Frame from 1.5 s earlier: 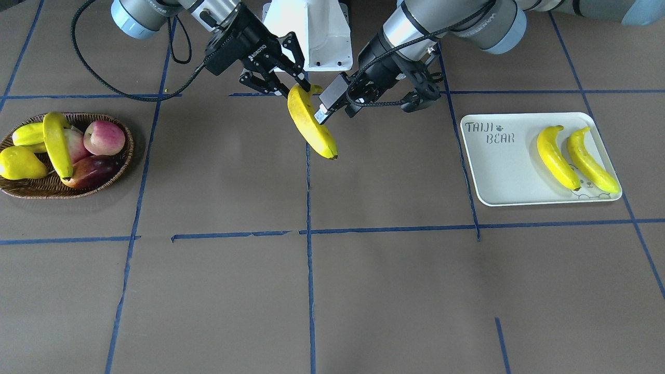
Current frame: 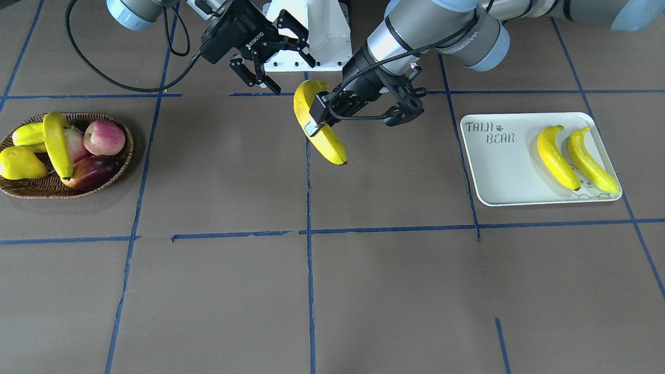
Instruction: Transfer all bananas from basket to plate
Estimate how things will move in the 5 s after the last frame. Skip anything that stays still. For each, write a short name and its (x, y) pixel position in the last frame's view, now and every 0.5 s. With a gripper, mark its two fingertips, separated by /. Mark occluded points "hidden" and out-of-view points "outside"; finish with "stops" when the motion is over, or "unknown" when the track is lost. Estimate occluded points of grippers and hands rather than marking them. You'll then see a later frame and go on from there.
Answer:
yellow banana: (316, 124) (400, 135) (483, 147) (531, 155) (537, 161) (542, 166) stops
robot's left gripper: (318, 132)/(309, 134) (411, 163)/(402, 166) (503, 164)/(496, 169) (541, 163)/(533, 168) (553, 163)/(535, 173) (528, 136)/(500, 146) (511, 125)/(481, 133) (504, 124)/(473, 132) stops
robot's right gripper: (314, 66)/(282, 91) (292, 81)/(259, 104) (258, 102)/(222, 118) (247, 112)/(210, 125) (221, 126)/(183, 137) (153, 144)/(112, 153) (83, 133)/(40, 142) (65, 128)/(23, 139) (74, 130)/(33, 141) (69, 132)/(41, 140) (53, 121)/(36, 126)

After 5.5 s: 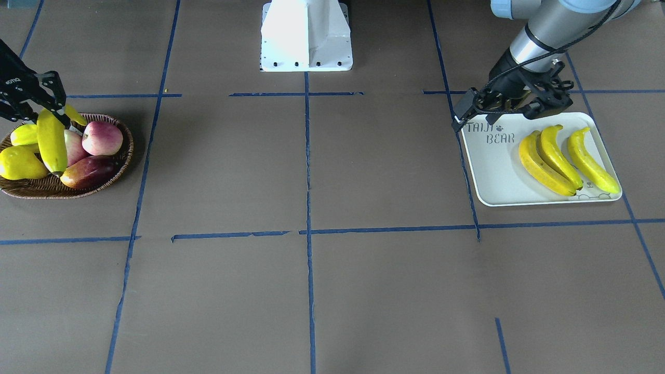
yellow banana: (53, 138) (167, 136) (240, 122) (285, 100) (292, 96) (293, 94) (308, 103) (330, 117) (357, 131) (423, 139) (490, 146)
robot's left gripper: (487, 123)/(455, 129) (428, 118)/(397, 121) (383, 117)/(355, 111) (335, 104)/(304, 92) (321, 110)/(289, 99) (309, 104)/(277, 92) (295, 102)/(279, 97) (295, 106)/(284, 103) (360, 149)/(349, 150) (458, 151)/(447, 154) (500, 162)/(490, 167)
robot's right gripper: (67, 123)/(50, 129) (184, 129)/(170, 135) (265, 101)/(252, 110) (297, 82)/(284, 92) (302, 73)/(290, 84) (302, 72)/(290, 83) (304, 70)/(290, 82) (309, 57)/(278, 84) (289, 57)/(257, 84) (223, 93)/(187, 111) (195, 108)/(156, 123)

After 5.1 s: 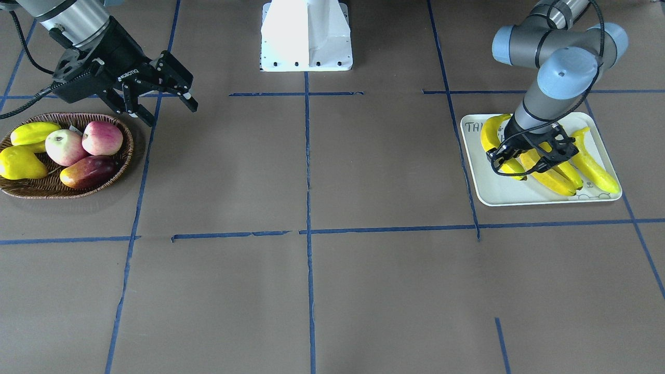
yellow banana: (499, 148) (512, 166) stops
robot's left gripper: (504, 164)/(494, 169) (536, 164)/(507, 176) (583, 154)/(546, 161) outside/(628, 138) outside/(664, 116) outside stops
robot's right gripper: (195, 109)/(155, 123) (176, 116)/(136, 128) (112, 137)/(66, 148) (7, 164)/outside outside outside outside outside outside outside outside

